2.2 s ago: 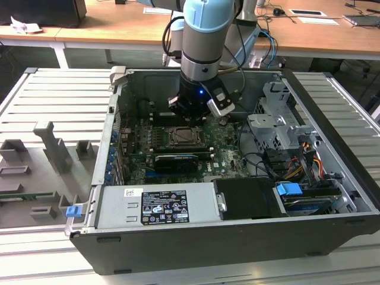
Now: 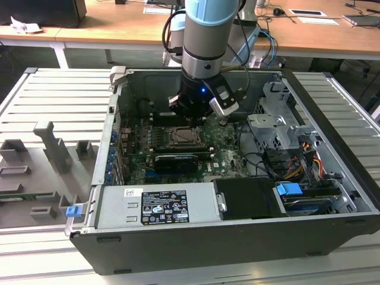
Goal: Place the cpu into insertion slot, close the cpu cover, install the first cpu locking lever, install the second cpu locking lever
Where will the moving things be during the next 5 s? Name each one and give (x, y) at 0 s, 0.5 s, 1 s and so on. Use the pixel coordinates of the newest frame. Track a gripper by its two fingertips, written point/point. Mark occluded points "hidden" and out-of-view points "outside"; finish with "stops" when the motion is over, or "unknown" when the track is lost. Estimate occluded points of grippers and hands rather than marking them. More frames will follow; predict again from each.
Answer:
metal cpu locking lever: (183, 138) (183, 138) (183, 138) (183, 138) (183, 138) (182, 140) (182, 141) (182, 142) (181, 144) stops
gripper: (193, 127)/(192, 127) (193, 129)/(193, 129) (193, 133)/(193, 133) (194, 136)/(193, 136) (194, 140)/(194, 140) (188, 141)/(188, 141) (179, 143)/(179, 143) (177, 146)/(176, 146) (172, 147)/(172, 147) (170, 148)/(170, 148) (169, 147)/(168, 147)

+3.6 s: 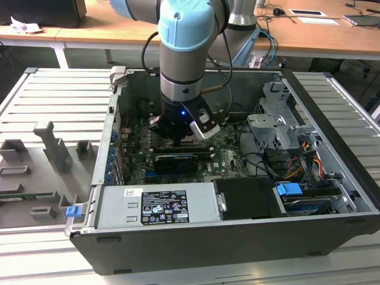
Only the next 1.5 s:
gripper: (176, 147)/(176, 147) (172, 147)/(171, 147) (170, 148)/(169, 148) (169, 145)/(168, 145)

